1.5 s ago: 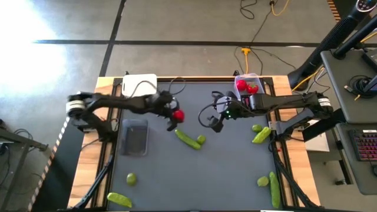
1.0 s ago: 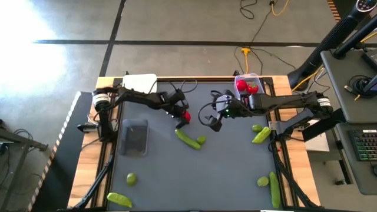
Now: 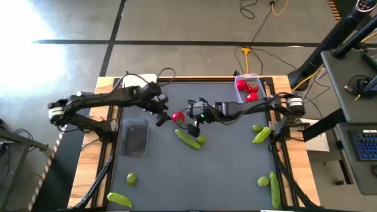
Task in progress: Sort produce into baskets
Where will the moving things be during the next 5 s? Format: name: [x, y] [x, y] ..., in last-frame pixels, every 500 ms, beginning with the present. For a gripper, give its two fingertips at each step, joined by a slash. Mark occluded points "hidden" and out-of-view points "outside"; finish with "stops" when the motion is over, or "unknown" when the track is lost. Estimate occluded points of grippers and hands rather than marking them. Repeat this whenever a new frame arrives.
red tomato: [178, 117] [178, 116] [178, 114] [178, 112] [196, 99] [228, 90] [244, 92] [247, 94] [247, 95] hidden hidden
robot's left gripper: [168, 110]/[172, 119] [162, 116]/[166, 124] [161, 119]/[165, 126] [162, 117]/[167, 124] [162, 117]/[166, 123] [161, 120]/[165, 126] [162, 119]/[166, 125] [161, 119]/[165, 126] [168, 122]/[169, 133] [181, 129]/[180, 140] [187, 133]/[185, 143]
robot's right gripper: [184, 124]/[188, 111] [175, 119]/[179, 107] [173, 116]/[176, 104] [175, 117]/[179, 106] [188, 107]/[191, 98] [234, 88]/[242, 82] [239, 93]/[249, 90] [238, 87]/[250, 84] [215, 108]/[224, 99] [224, 121]/[233, 110] [221, 115]/[231, 104]

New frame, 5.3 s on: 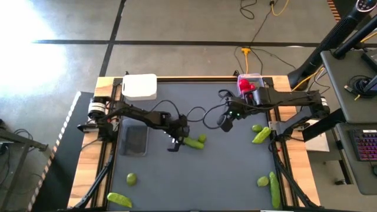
long green cucumber: [190, 142] [170, 139] [150, 136] [135, 135] [140, 136] [143, 137] stops
robot's left gripper: [186, 138]/[185, 145] [165, 144]/[165, 148] [133, 140]/[137, 143] [131, 144]/[137, 144] [133, 146]/[141, 146] [141, 163]/[142, 174] [129, 187]/[127, 199] [124, 192]/[120, 206] [127, 194]/[124, 205] [124, 185]/[122, 192] [135, 130]/[138, 134]
robot's right gripper: [221, 120]/[230, 109] [220, 124]/[230, 113] [213, 135]/[220, 121] [210, 183]/[215, 168] [205, 202]/[210, 187] [200, 196]/[205, 180] [196, 188]/[203, 175] [193, 184]/[202, 172] [193, 182]/[201, 171] [191, 179]/[200, 168] [190, 177]/[200, 167]

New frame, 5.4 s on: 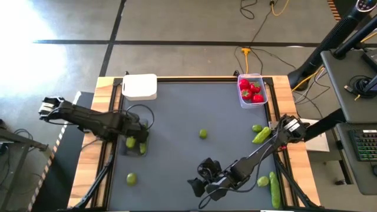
short green cucumber: [262, 135] [262, 135] [262, 135] [262, 135] hidden hidden [238, 151] [195, 167] hidden [191, 171] [193, 171]
robot's left gripper: [134, 132]/[139, 134] [134, 131]/[141, 134] [144, 126]/[152, 134] [146, 142]/[153, 151] [155, 160]/[160, 171] [157, 161]/[163, 171] [158, 158]/[163, 169] [162, 158]/[166, 171] [169, 165]/[169, 178] [183, 164]/[183, 177] [188, 165]/[187, 177]
robot's right gripper: [188, 181]/[197, 172] [196, 173]/[206, 166] [239, 139]/[252, 137] [252, 137]/[265, 139] [256, 136]/[267, 141] [257, 138]/[264, 140] [232, 162]/[239, 161] [195, 176]/[200, 170] [191, 183]/[195, 171] [199, 193]/[207, 178] [208, 201]/[218, 188]

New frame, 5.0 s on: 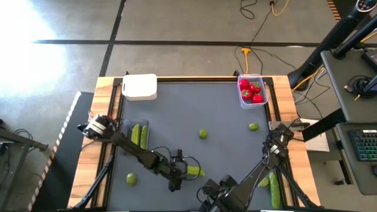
short green cucumber: [193, 171] [170, 157] [147, 144] [132, 136] [128, 136] stops
robot's left gripper: [188, 165]/[187, 177] [183, 169]/[184, 175] [144, 147]/[149, 151] [124, 142]/[130, 143] [119, 139]/[126, 140] [117, 139]/[127, 143] [131, 145]/[140, 151] [166, 145]/[171, 156] [179, 157]/[182, 170] [179, 162]/[181, 173] [163, 145]/[166, 155]
robot's right gripper: [208, 201]/[218, 188] [221, 199]/[231, 186] [203, 189]/[215, 177] [199, 188]/[211, 176] [200, 188]/[210, 175] [202, 185]/[214, 173] [209, 187]/[221, 174] [249, 207]/[261, 195] [266, 199]/[277, 189] [269, 191]/[282, 184] [272, 191]/[279, 187]

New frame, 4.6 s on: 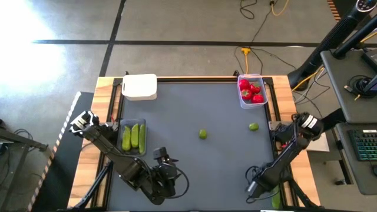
long green cucumber: [274, 190] [272, 189] [270, 189] [220, 173] [178, 163] [172, 161] [169, 158] [169, 155] [170, 155] hidden hidden
robot's left gripper: [179, 162]/[181, 173] [158, 139]/[162, 148] [155, 136]/[158, 145] [149, 141]/[151, 150] [145, 152]/[148, 162] [158, 160]/[163, 172] [161, 153]/[166, 164] [165, 143]/[170, 154] [168, 146]/[172, 157] [173, 154]/[174, 164] [170, 149]/[171, 154]
robot's right gripper: [269, 191]/[281, 184] [273, 190]/[278, 187] [267, 196]/[273, 194] [218, 173]/[223, 171] [177, 163]/[181, 161] [171, 162]/[177, 159] [175, 163]/[184, 156] [176, 171]/[184, 162] [177, 171]/[186, 163] [180, 174]/[188, 166] [182, 175]/[191, 166]

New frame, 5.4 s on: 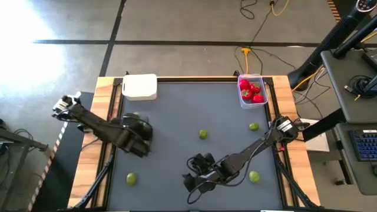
long green cucumber: [135, 130] [134, 135] stops
green lime: [131, 179] [131, 179] [131, 179] hidden hidden hidden hidden hidden hidden [135, 84] [134, 84]
robot's left gripper: [135, 122]/[140, 124] [131, 133]/[139, 132] [143, 148]/[154, 155] [129, 177]/[140, 186] [125, 178]/[137, 187] [129, 176]/[136, 181] [137, 148]/[142, 155] [133, 103]/[140, 107] [129, 81]/[136, 82] [132, 84]/[139, 85] [128, 81]/[138, 83]
robot's right gripper: [183, 175]/[191, 166] [189, 179]/[195, 167] [192, 177]/[197, 164] [189, 168]/[195, 155] [186, 164]/[193, 152] [185, 164]/[193, 154] [180, 157]/[189, 148] [172, 133]/[181, 121] [186, 109]/[194, 96] [192, 98]/[194, 86] [194, 112]/[197, 101]

